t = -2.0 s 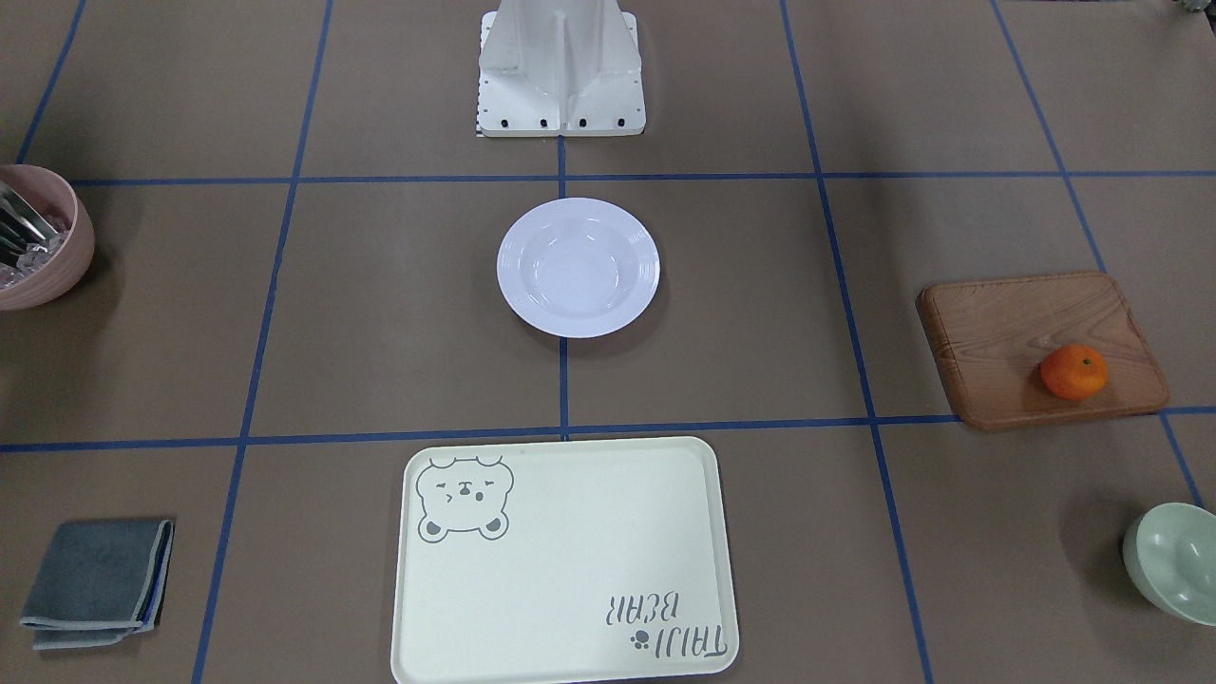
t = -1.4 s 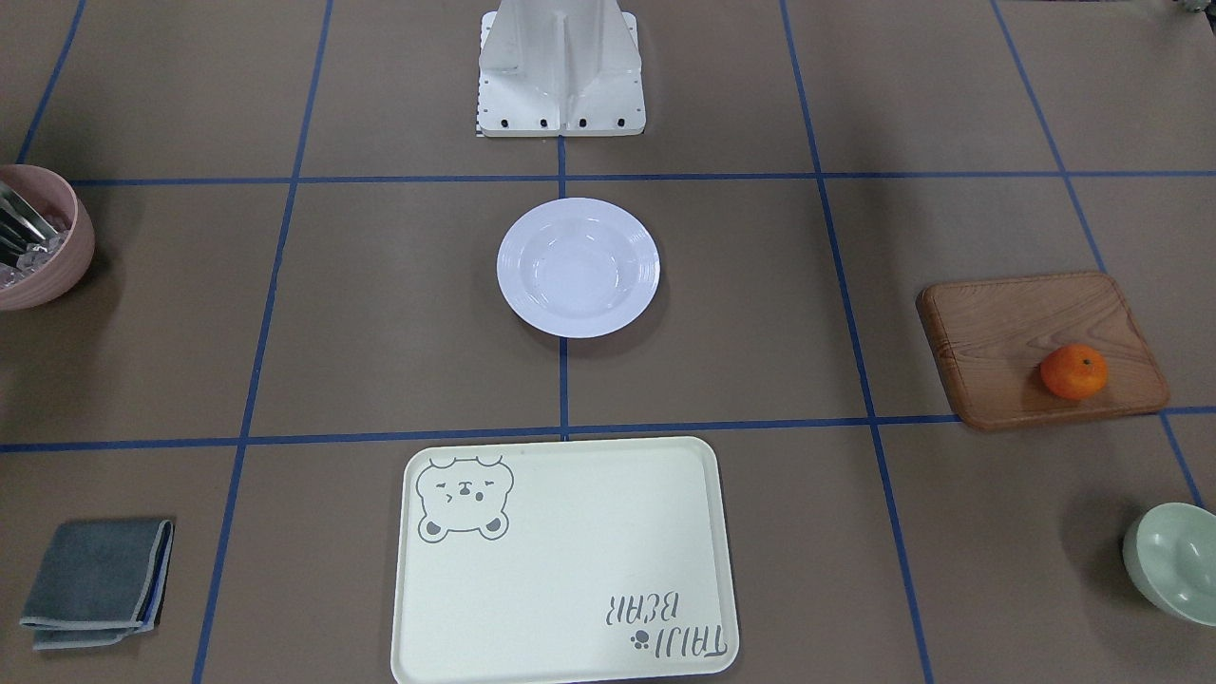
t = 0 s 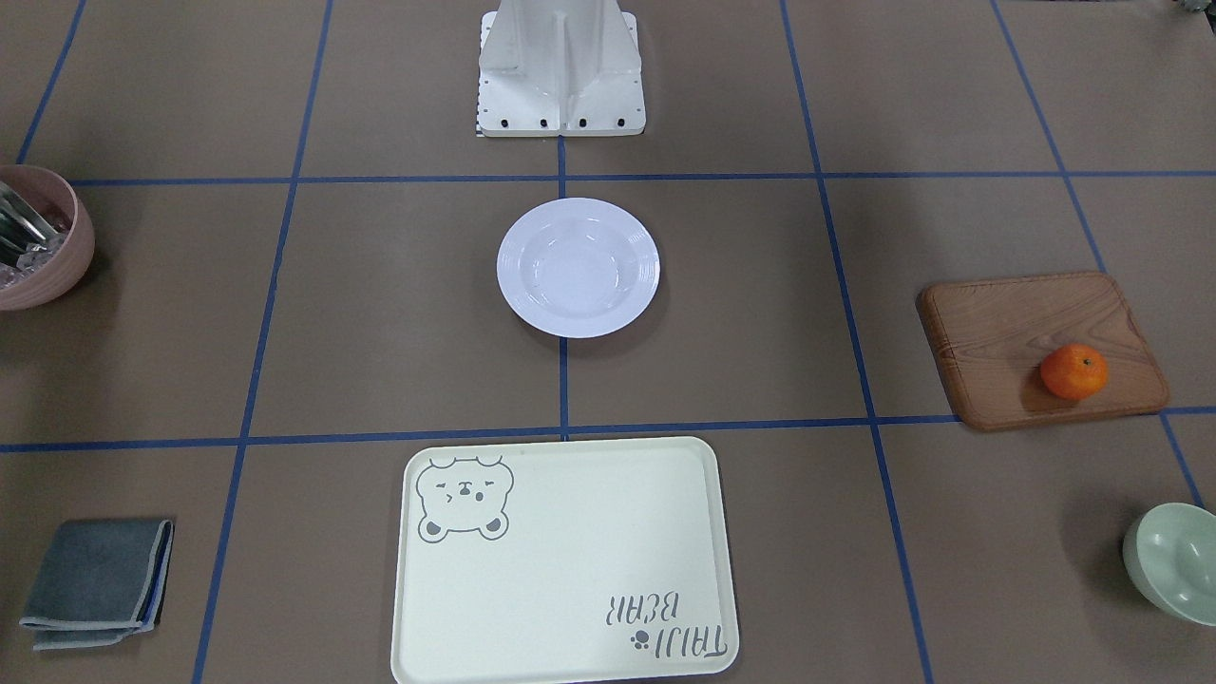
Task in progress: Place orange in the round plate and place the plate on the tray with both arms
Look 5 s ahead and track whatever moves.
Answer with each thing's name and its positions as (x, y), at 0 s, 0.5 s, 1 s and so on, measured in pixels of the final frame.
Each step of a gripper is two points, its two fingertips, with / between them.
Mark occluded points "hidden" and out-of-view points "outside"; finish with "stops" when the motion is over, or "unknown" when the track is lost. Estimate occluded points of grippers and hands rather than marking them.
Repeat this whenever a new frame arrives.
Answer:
orange: (1073, 372) (1073, 372) (1073, 372) (1073, 372) (1073, 372) (1068, 370) (1060, 367) (1040, 361) (908, 323) (771, 289) (625, 264)
left gripper: outside outside outside (199, 302)/(109, 322) (225, 296)/(139, 314) (235, 295)/(149, 312) (236, 296)/(149, 313) (238, 297)/(151, 313) (241, 302)/(157, 310) stops
right gripper: outside outside outside (1111, 351)/(1187, 366) (1068, 359)/(1140, 374) (1047, 359)/(1114, 374) (1036, 357)/(1099, 370) (1013, 352)/(1072, 363) (879, 317)/(941, 320) (741, 286)/(804, 283) (597, 264)/(656, 258)

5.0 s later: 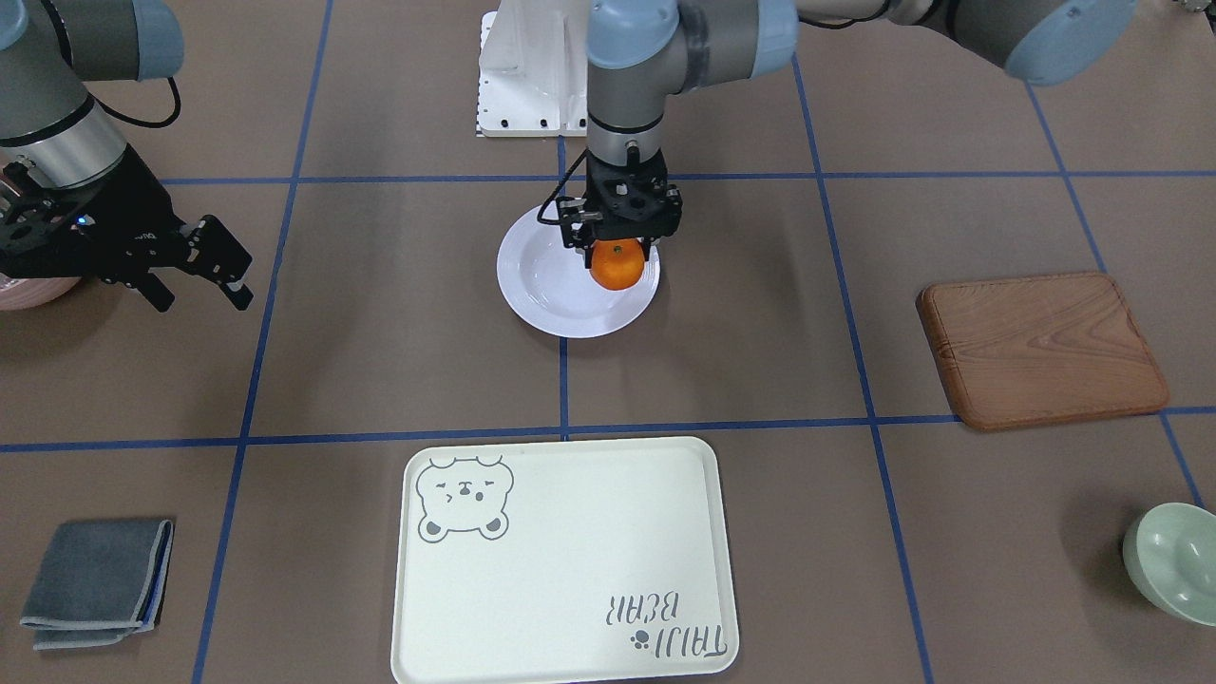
orange: (616, 262) (597, 262) (578, 262) (576, 261) (575, 259) (574, 258) (574, 258) (574, 258) (574, 258) (574, 258) (582, 268)
left gripper: (245, 306)/(163, 308) (246, 306)/(164, 308) (247, 306)/(165, 308) (277, 291)/(206, 293) (308, 277)/(247, 279) (352, 258)/(300, 260) (416, 232)/(370, 235) (480, 206)/(441, 210) (507, 210)/(476, 211) (525, 221)/(503, 217) (538, 226)/(522, 221)
right gripper: (587, 262)/(646, 256) (568, 261)/(626, 256) (549, 260)/(606, 256) (662, 284)/(730, 284) (777, 308)/(855, 312) (845, 323)/(931, 329) outside outside outside outside outside

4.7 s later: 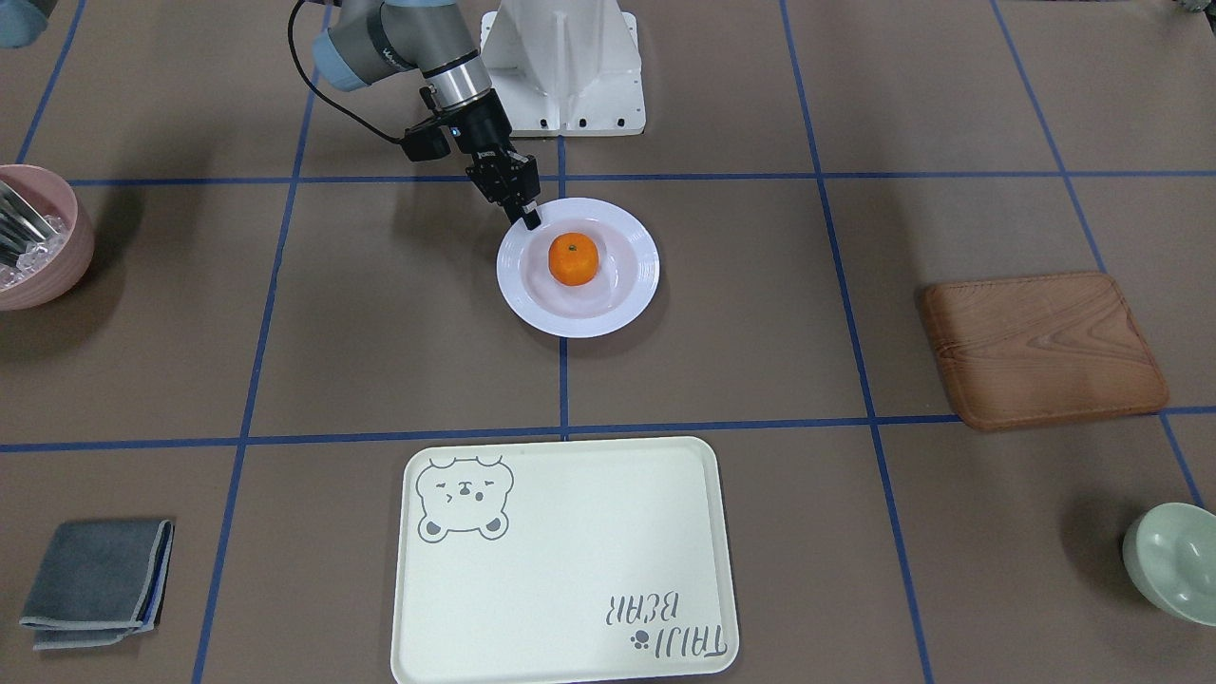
orange: (574, 258) (590, 277) (606, 295) (620, 312) (619, 335) (610, 414) (593, 511) (577, 609) stops
white round plate: (578, 268) (587, 273) (596, 278) (604, 284) (604, 308) (597, 383) (586, 478) (574, 573) stops
left gripper: (534, 226)/(517, 220) (541, 227)/(527, 222) (548, 227)/(537, 224) (554, 229)/(545, 227) (549, 247)/(542, 245) (542, 310)/(536, 308) (542, 402)/(539, 397) (543, 494)/(541, 487) (561, 487)/(547, 476) (578, 454)/(533, 436) (454, 453)/(382, 442)

